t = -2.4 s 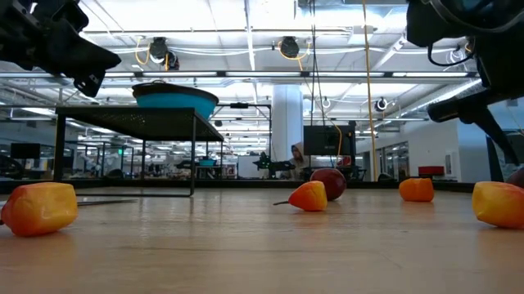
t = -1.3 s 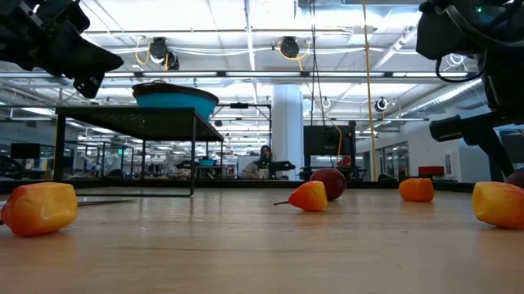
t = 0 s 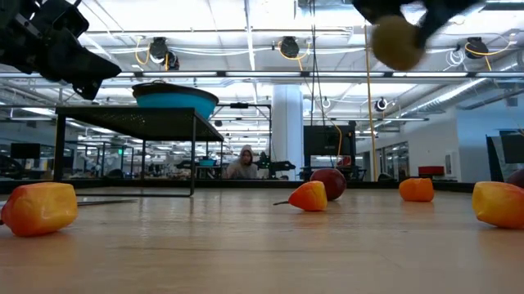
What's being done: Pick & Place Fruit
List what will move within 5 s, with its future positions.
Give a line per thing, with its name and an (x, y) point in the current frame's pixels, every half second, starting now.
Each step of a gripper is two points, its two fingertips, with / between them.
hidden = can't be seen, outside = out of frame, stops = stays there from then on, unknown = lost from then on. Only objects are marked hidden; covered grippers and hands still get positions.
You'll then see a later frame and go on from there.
yellow-brown oval fruit: (397, 43) hidden hidden hidden hidden hidden hidden (209, 33) (198, 19) (196, 13) (195, 13)
robot's left gripper: (120, 72)/(118, 71) (120, 73)/(118, 71) (119, 74)/(118, 73) (119, 74)/(118, 73) (119, 74)/(118, 73) (119, 74)/(118, 72) (126, 45)/(124, 43) (138, 20)/(134, 10) (162, 19)/outside (194, 11)/outside (216, 1)/outside
robot's right gripper: (413, 48)/(382, 53) outside outside outside outside outside (233, 2)/(242, 17) (197, 18)/(206, 35) (194, 0)/(203, 20) stops

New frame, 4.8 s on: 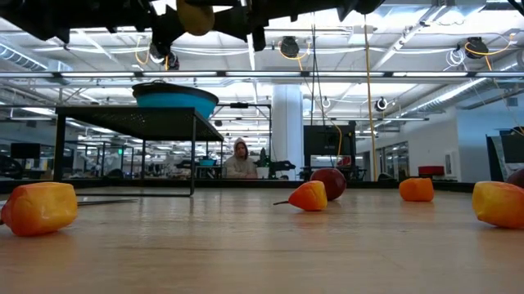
yellow-brown oval fruit: (196, 12) (195, 14) (195, 14) (194, 11) (193, 4) (184, 24) (183, 38) (189, 58) (186, 73) (188, 77) (191, 79)
robot's left gripper: (210, 13)/outside (218, 6)/outside (218, 4)/outside (217, 0)/outside outside (201, 18)/(203, 6) (197, 40)/(203, 35) (203, 60)/(210, 59) (195, 81)/(202, 81) (193, 82)/(205, 78) (195, 96)/(207, 91)
robot's right gripper: outside/(200, 17) outside/(200, 19) outside/(200, 19) (191, 5)/(201, 30) (206, 40)/(213, 64) (218, 44)/(218, 46) (269, 35)/(269, 35) (337, 31)/(337, 31) (383, 33)/(383, 33) (391, 31)/(391, 31) (391, 31)/(391, 31)

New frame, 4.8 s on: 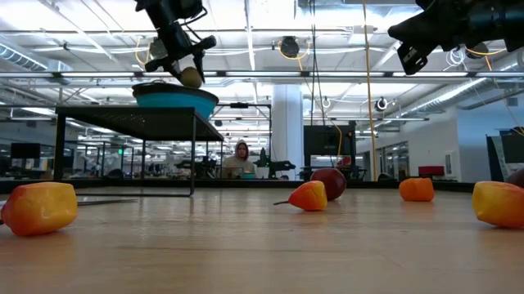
robot's left gripper: (191, 87)/(204, 82) (196, 104)/(209, 100) (189, 106)/(202, 103) (194, 104)/(207, 101) (191, 104)/(210, 99) (199, 77)/(216, 66) (201, 25)/(212, 7) (207, 12)/outside outside (200, 2)/outside (197, 2)/outside
robot's right gripper: (391, 31)/(391, 31) (391, 30)/(391, 30) (390, 27)/(390, 27) (390, 27)/(390, 27) (390, 27)/(390, 27) (390, 27)/(390, 27) (392, 62)/(392, 62) (394, 86)/(394, 86) (397, 87)/(397, 87) (390, 66)/(390, 66) (389, 72)/(389, 72)

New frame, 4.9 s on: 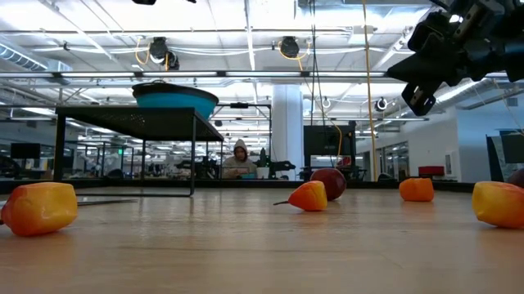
robot's left gripper: (196, 3)/outside outside (236, 11)/outside (260, 25)/outside (286, 13)/outside (283, 22)/outside (287, 19)/outside (302, 43)/(317, 14) (316, 111)/(325, 105) (325, 141)/(330, 142) (321, 158)/(326, 161)

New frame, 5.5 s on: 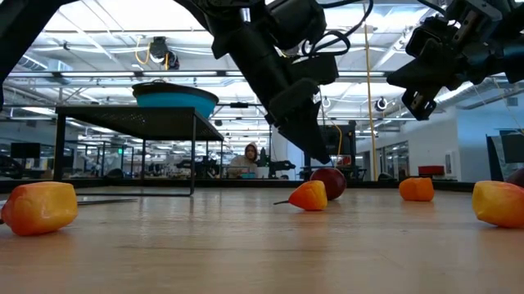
dark red pomegranate: (327, 185) (327, 185) (327, 185) (327, 185) (327, 185) (315, 183) (292, 182) (285, 182) (277, 183) stops
robot's left gripper: (321, 158)/(326, 161) (324, 153)/(329, 158) (324, 153)/(329, 158) (325, 153)/(331, 158) (329, 150)/(336, 154) (331, 153)/(340, 157) (327, 157)/(339, 162) (277, 143)/(286, 147) (270, 148)/(281, 150) (272, 155)/(291, 155) (265, 166)/(283, 171)

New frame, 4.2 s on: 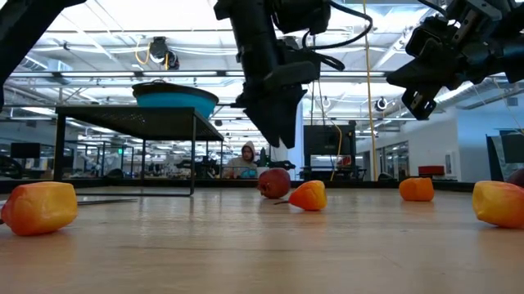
dark red pomegranate: (273, 183) (273, 183) (273, 183) (273, 183) (272, 183) (272, 183) (272, 183) (290, 156) (306, 70) (275, 0) hidden
robot's left gripper: (277, 147)/(289, 148) (272, 156)/(291, 157) (270, 168)/(289, 173) (273, 169)/(288, 174) (276, 170)/(287, 173) (274, 177)/(292, 181) (272, 182)/(287, 185) (286, 162)/(297, 163) (306, 75)/(318, 66) outside outside

